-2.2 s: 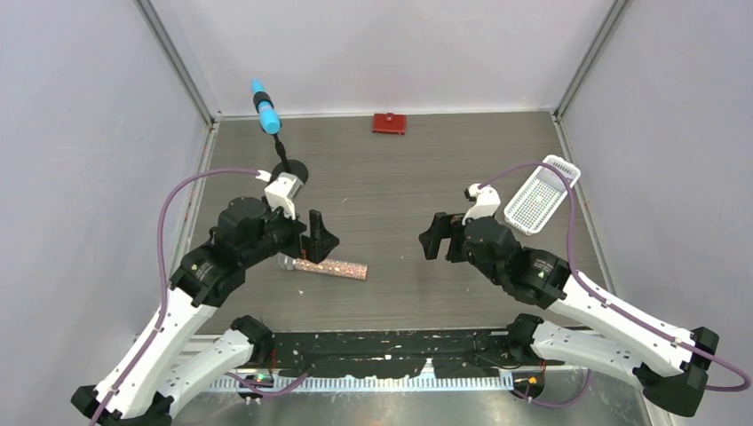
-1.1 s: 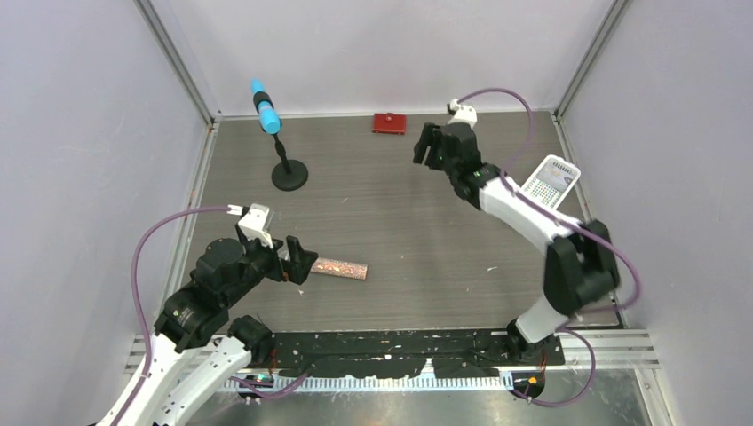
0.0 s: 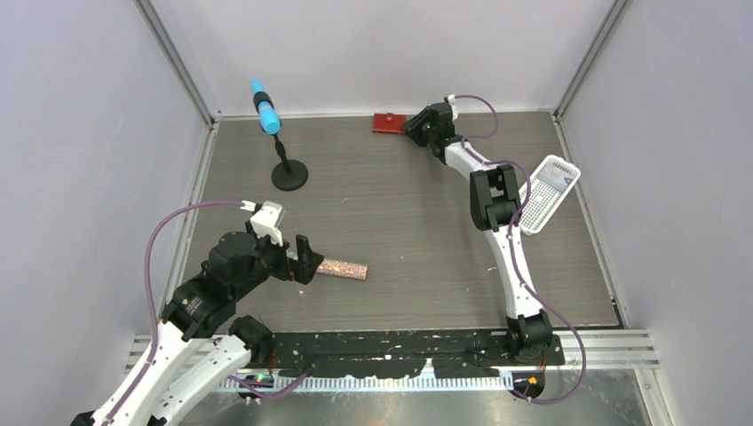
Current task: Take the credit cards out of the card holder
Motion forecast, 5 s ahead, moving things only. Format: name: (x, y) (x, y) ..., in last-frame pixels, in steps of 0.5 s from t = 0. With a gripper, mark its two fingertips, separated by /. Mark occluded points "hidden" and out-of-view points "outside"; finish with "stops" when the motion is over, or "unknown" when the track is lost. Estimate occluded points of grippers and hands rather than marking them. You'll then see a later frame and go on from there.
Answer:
red card holder: (389, 124) (394, 134) (405, 162) (414, 230) (420, 268) (422, 277) stops
robot's left gripper: (290, 244)/(323, 255) (289, 243)/(322, 255) (286, 242)/(320, 253) (282, 241)/(317, 252) (280, 244)/(316, 254) (280, 244)/(316, 254) (280, 244)/(315, 254) (280, 244)/(315, 254) (295, 251)/(326, 260) (319, 263)/(346, 269) (339, 270)/(364, 277)
robot's right gripper: (400, 127)/(405, 133) (402, 132)/(403, 133) (419, 161)/(419, 162) (431, 244)/(432, 244) (441, 280)/(445, 281) (424, 269)/(437, 268) (418, 268)/(432, 267) (418, 268)/(426, 267) (421, 267)/(423, 267) (423, 263)/(425, 264) (428, 273)/(430, 273)

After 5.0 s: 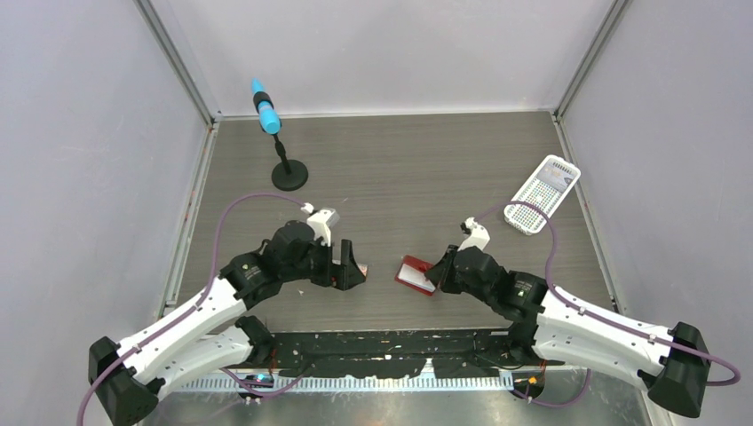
red card holder: (416, 275) (419, 274) (422, 273) (423, 273) hidden hidden (424, 271) (424, 271) hidden (414, 274) (433, 266)
robot's left gripper: (338, 270)/(364, 276) (340, 271)/(365, 278) (335, 268)/(360, 276) (332, 270)/(357, 278) (329, 270)/(354, 278) (324, 269)/(350, 277) (323, 272)/(349, 279) (323, 271)/(348, 279) (322, 272)/(347, 280) (322, 273)/(348, 280) (329, 278)/(355, 285)
robot's right gripper: (428, 273)/(429, 273) (425, 271)/(449, 265) (419, 272)/(446, 256) (418, 265)/(445, 246) (407, 288)/(428, 263) (416, 273)/(423, 266) (413, 268)/(420, 264) (408, 279)/(422, 260) (418, 269)/(420, 265) (414, 263)/(415, 262) (433, 258)/(435, 258)

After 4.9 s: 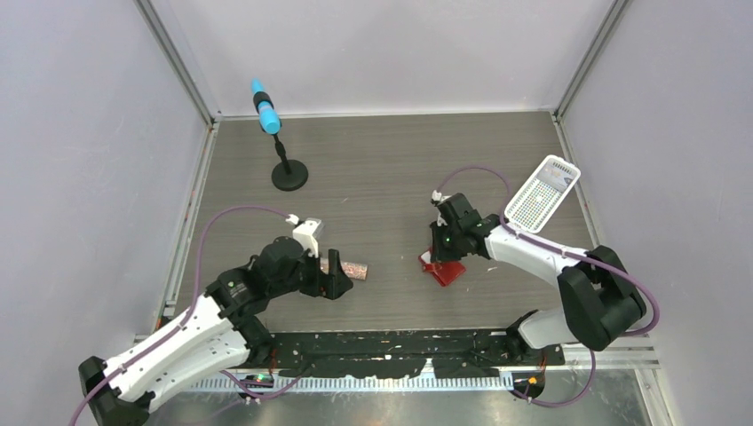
red card holder: (441, 266) (410, 266) (414, 264) (424, 264) stops
robot's left gripper: (326, 276)/(352, 283) (335, 277)/(360, 284) (336, 277)/(362, 284) (344, 271)/(370, 278) (368, 259)/(388, 265) (401, 260)/(406, 261) (420, 263)/(425, 264) (434, 274)/(440, 276) (434, 280)/(439, 281) (423, 276)/(432, 278) (400, 263)/(410, 264)
robot's right gripper: (434, 260)/(435, 260) (421, 255)/(422, 256) (429, 256)/(432, 257) (451, 263)/(459, 265) (455, 264)/(463, 266) (454, 264)/(462, 265) (453, 262)/(465, 265) (454, 251)/(462, 253) (445, 256)/(448, 257) (442, 265)/(445, 266) (439, 262)/(443, 263)

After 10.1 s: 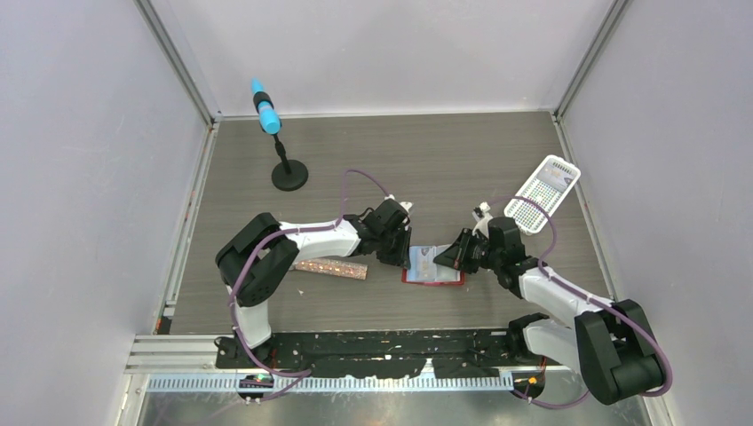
silver credit card: (427, 264) (431, 264) (440, 263) (440, 255) (435, 249) (431, 244) (428, 243) (420, 259) (412, 273) (411, 275) (411, 263)
robot's left gripper: (405, 264)/(408, 265) (405, 264)/(408, 265) (401, 267)/(405, 268) (404, 259)/(416, 260) (415, 260)/(429, 260) (418, 250)/(424, 249) (424, 247)/(426, 246) (416, 259)/(416, 259) (407, 275)/(408, 275) stops
robot's right gripper: (435, 260)/(436, 260) (438, 260)/(439, 260) (449, 259)/(450, 259) (447, 249)/(448, 249) (443, 240)/(444, 240) (441, 241)/(441, 241) (439, 243)/(440, 243) (435, 243)/(441, 241) (431, 247)/(435, 244) (426, 259)/(429, 256) (425, 258)/(425, 257)

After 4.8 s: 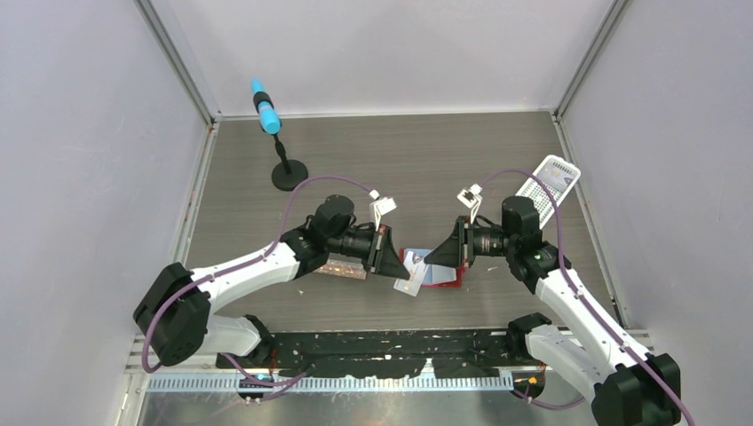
silver credit card: (411, 274) (412, 249) (443, 199) (513, 173) (555, 171) (564, 172) (563, 169) (563, 171) (564, 170) (561, 169) (557, 174)
robot's left gripper: (409, 275)/(409, 275) (393, 266)/(408, 275) (351, 240)/(380, 255) (313, 246)/(345, 265) stops
robot's right gripper: (425, 259)/(426, 258) (426, 248)/(426, 248) (455, 191)/(456, 191) (536, 161)/(537, 162) (575, 178)/(576, 178) (573, 176)/(574, 177) (573, 173)/(574, 174) (573, 174)/(574, 175) (577, 173)/(578, 174) (572, 173)/(573, 176) (571, 175)/(572, 181)

